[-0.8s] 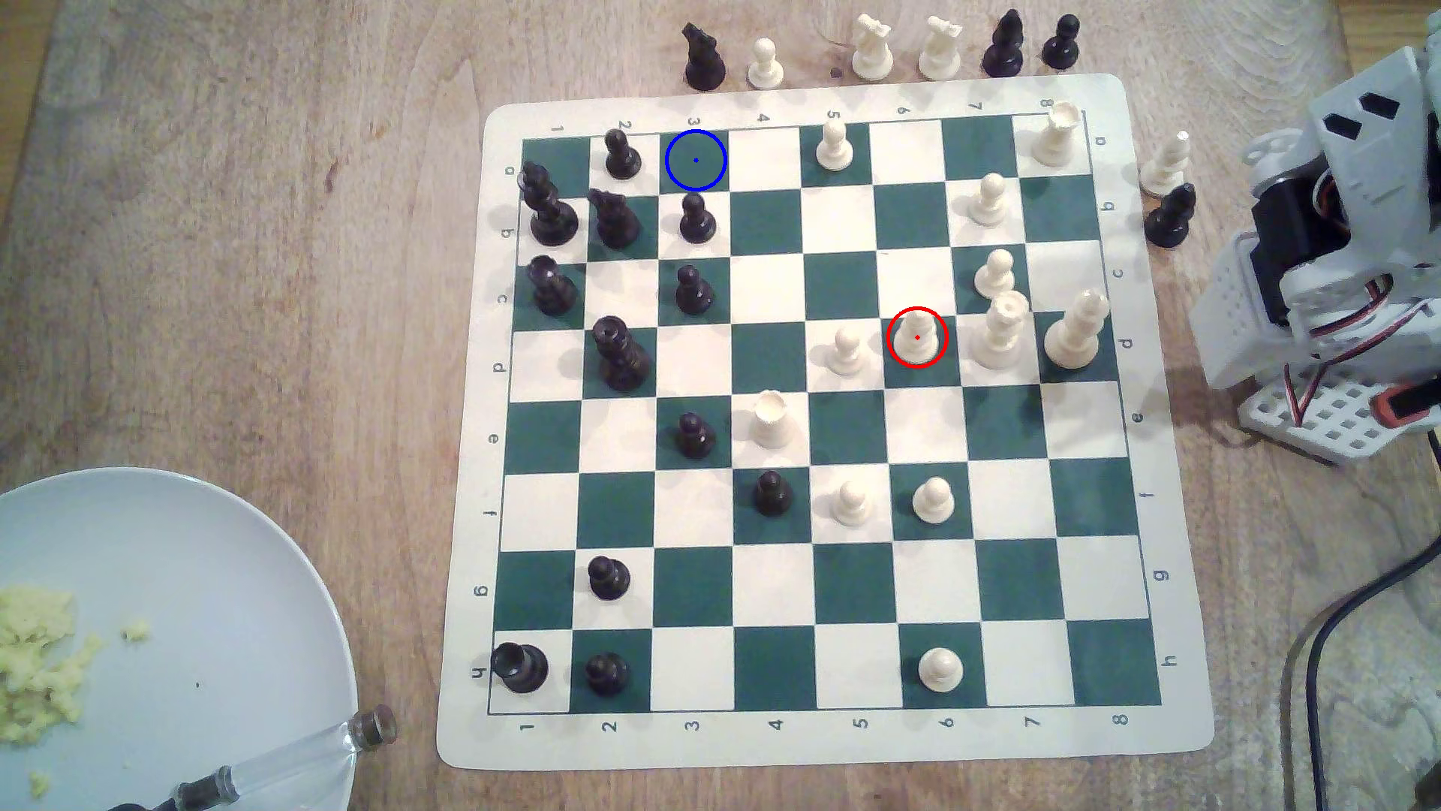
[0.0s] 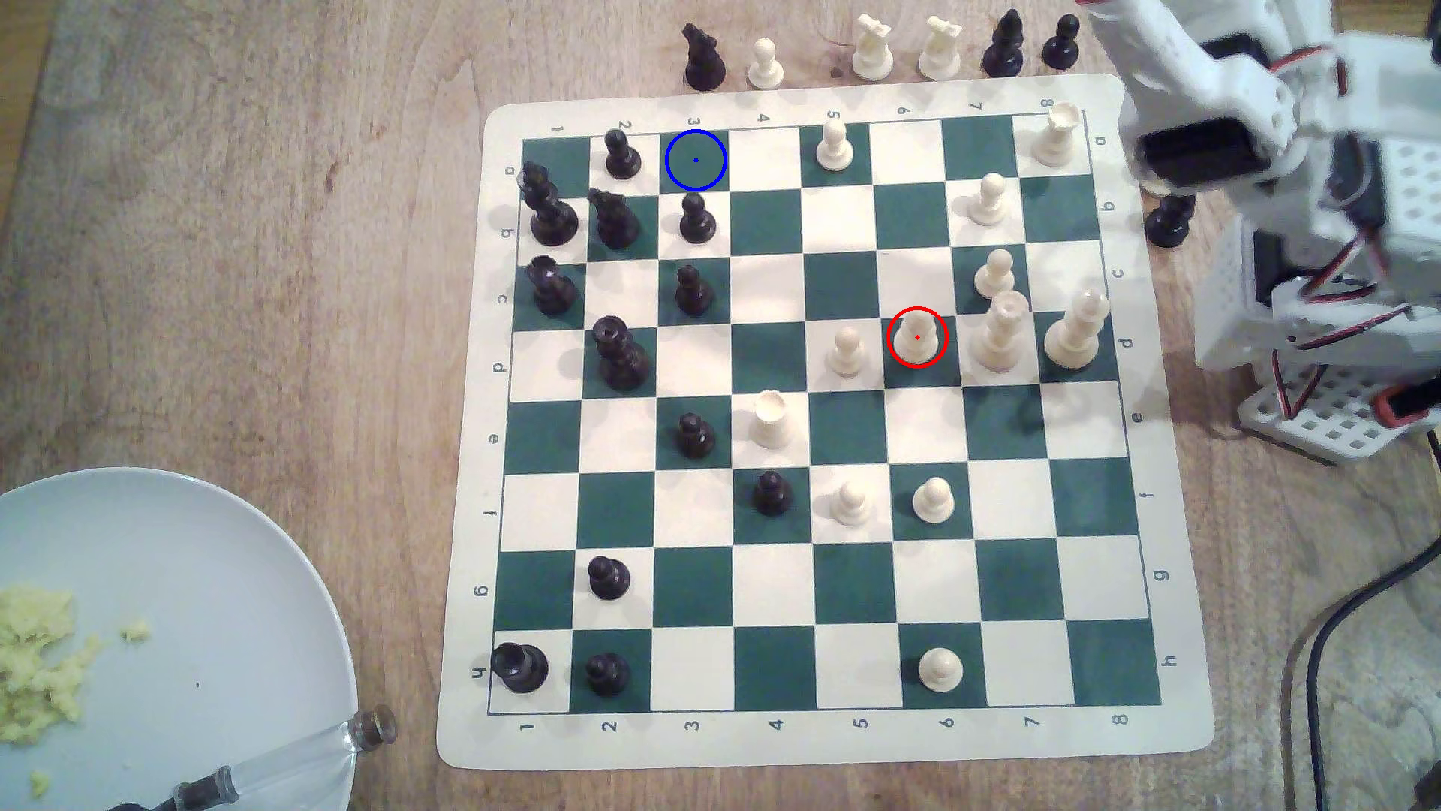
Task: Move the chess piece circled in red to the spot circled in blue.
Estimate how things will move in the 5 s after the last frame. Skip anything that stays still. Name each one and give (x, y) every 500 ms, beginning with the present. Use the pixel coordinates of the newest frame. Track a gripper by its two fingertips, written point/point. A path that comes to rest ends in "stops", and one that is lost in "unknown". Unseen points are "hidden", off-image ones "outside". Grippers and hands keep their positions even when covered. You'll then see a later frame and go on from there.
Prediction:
gripper: outside (853, 154)/(853, 153) (909, 268)/(909, 261) (930, 339)/(934, 294) (927, 320)/(926, 270) (913, 332)/(913, 283) (916, 348)/(915, 305) (917, 350)/(916, 328) (915, 351)/(914, 323) (893, 341)/(895, 304) (897, 344)/(897, 330)

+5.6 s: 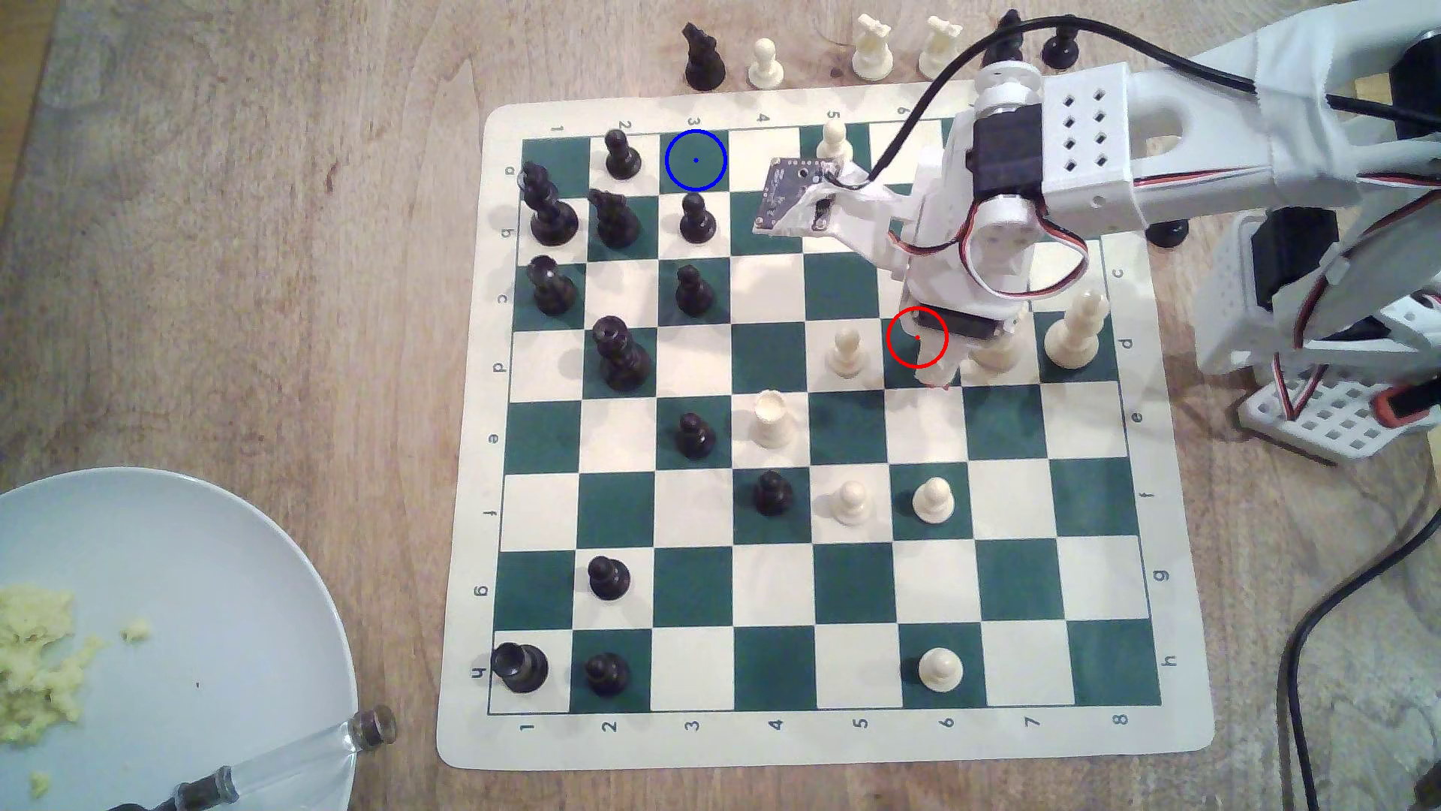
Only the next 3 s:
white chess bishop: (925, 336) (929, 330) (914, 286) (807, 176) (707, 142) (700, 147) (698, 158)
gripper: (929, 346)/(928, 301) (935, 348)/(934, 328) (930, 307)/(931, 288) (787, 187)/(792, 169) (703, 153)/(709, 137) (696, 153)/(702, 138) (691, 167)/(696, 151)

